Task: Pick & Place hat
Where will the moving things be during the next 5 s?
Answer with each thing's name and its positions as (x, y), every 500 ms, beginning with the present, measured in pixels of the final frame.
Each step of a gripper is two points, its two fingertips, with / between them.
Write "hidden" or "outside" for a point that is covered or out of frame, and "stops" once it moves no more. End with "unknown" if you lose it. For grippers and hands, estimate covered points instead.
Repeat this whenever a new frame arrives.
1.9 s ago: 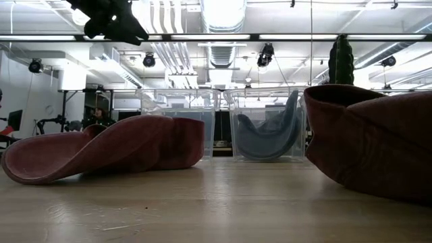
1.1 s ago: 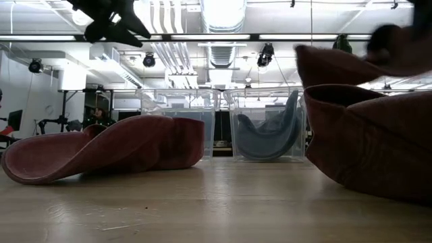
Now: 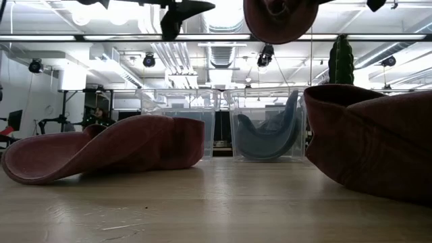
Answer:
dark red cap: (280, 14) (275, 16) (270, 18) (265, 21) (261, 20) (249, 24) (242, 30) (221, 51) (200, 71) (187, 85) (186, 90)
robot's left gripper: outside outside (227, 9)/outside (226, 9)/outside (226, 9)/outside (232, 11)/(236, 4) (229, 17)/(229, 17) (195, 32)/(195, 32) (177, 61)/(177, 61) (176, 77)/(176, 77) (174, 78)/(175, 78)
robot's right gripper: (307, 5)/(308, 5) (301, 12)/(301, 12) (297, 13)/(298, 13) (294, 10)/(295, 10) (291, 8)/(292, 9) (280, 9)/(281, 9) (278, 8)/(282, 11) (283, 11)/(292, 20) stops

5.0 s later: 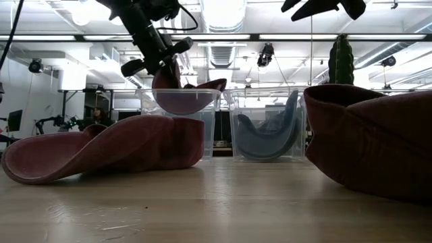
dark red cap: (186, 90) (179, 96) (180, 103) (179, 106) (183, 112) (184, 115) stops
robot's left gripper: (174, 78)/(175, 78) (171, 79)/(177, 77) (167, 80)/(177, 77) (166, 74)/(175, 72) (165, 68)/(173, 66) (158, 78)/(167, 76) (177, 59)/(185, 58) (175, 64)/(182, 63) (168, 70)/(178, 68) (168, 84)/(179, 79) (165, 95)/(175, 91)

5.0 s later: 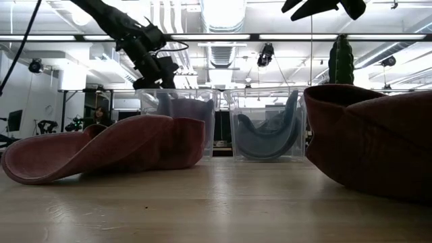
robot's left gripper: (165, 95)/(175, 91) (164, 95)/(174, 92) (158, 91)/(171, 86) (156, 92)/(170, 87) (159, 95)/(174, 90) (158, 98)/(173, 94) (159, 98)/(170, 95) (165, 93)/(170, 92) stops

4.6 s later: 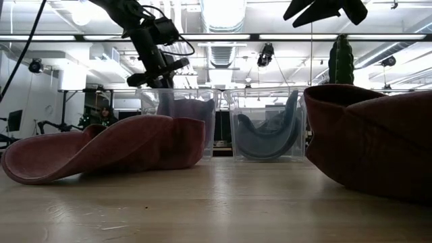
dark red cap: (185, 118) (185, 119) (184, 120) (184, 127) (183, 138) stops
robot's left gripper: (168, 93)/(171, 92) (166, 94)/(177, 89) (162, 92)/(174, 87) (164, 93)/(176, 88) (166, 96)/(178, 91) (148, 74)/(160, 69) (106, 61)/(121, 56) (56, 81)/(77, 76) (50, 86)/(74, 78) (48, 99)/(74, 93) (68, 107)/(94, 100)
robot's right gripper: (285, 20)/(292, 26) (285, 20)/(292, 26) (285, 20)/(292, 26) (285, 20)/(292, 26) (285, 19)/(292, 25) (285, 20)/(292, 26) (285, 21)/(292, 27) (314, 27)/(319, 31) (326, 43)/(329, 49) (332, 46)/(332, 55) (336, 55)/(336, 64)

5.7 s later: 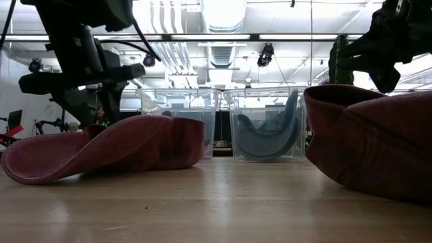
dark red cap: (108, 148) (107, 148) (105, 146) (98, 142) (91, 137) (109, 101) (169, 36) (165, 37) (190, 55) (189, 67) (188, 79)
robot's left gripper: (93, 118)/(116, 115) (91, 138)/(115, 135) (80, 155)/(106, 150) (97, 152)/(99, 151) (100, 131)/(100, 131) (128, 59)/(128, 59) outside outside (177, 15)/(177, 15) (184, 36)/(184, 36) (180, 47)/(180, 47)
robot's right gripper: (337, 56)/(337, 66) (338, 56)/(337, 66) (338, 56)/(337, 66) (337, 56)/(337, 66) (338, 56)/(337, 66) (338, 57)/(337, 66) (338, 57)/(337, 67) (338, 57)/(337, 67) (338, 57)/(337, 67) (338, 61)/(338, 70) (340, 65)/(340, 74)

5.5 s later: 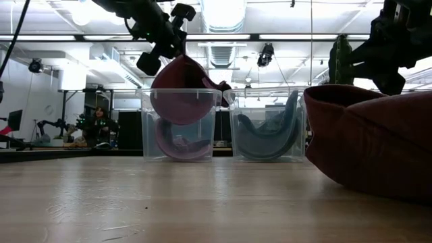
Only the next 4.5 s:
dark red cap: (186, 92) (186, 92) (185, 94) (184, 99) (182, 125) stops
robot's left gripper: (181, 49)/(182, 48) (181, 50)/(182, 48) (180, 52)/(183, 46) (178, 53)/(185, 44) (170, 38)/(179, 30) (193, 24)/(203, 17) (160, 36)/(170, 30) (130, 58)/(140, 53) (118, 74)/(129, 67) (107, 74)/(117, 65)
robot's right gripper: (340, 64)/(340, 74) (340, 64)/(340, 74) (340, 64)/(340, 74) (340, 64)/(340, 74) (340, 64)/(340, 74) (342, 63)/(341, 73) (344, 62)/(343, 73) (349, 40)/(345, 54) (359, 18)/(353, 36) outside

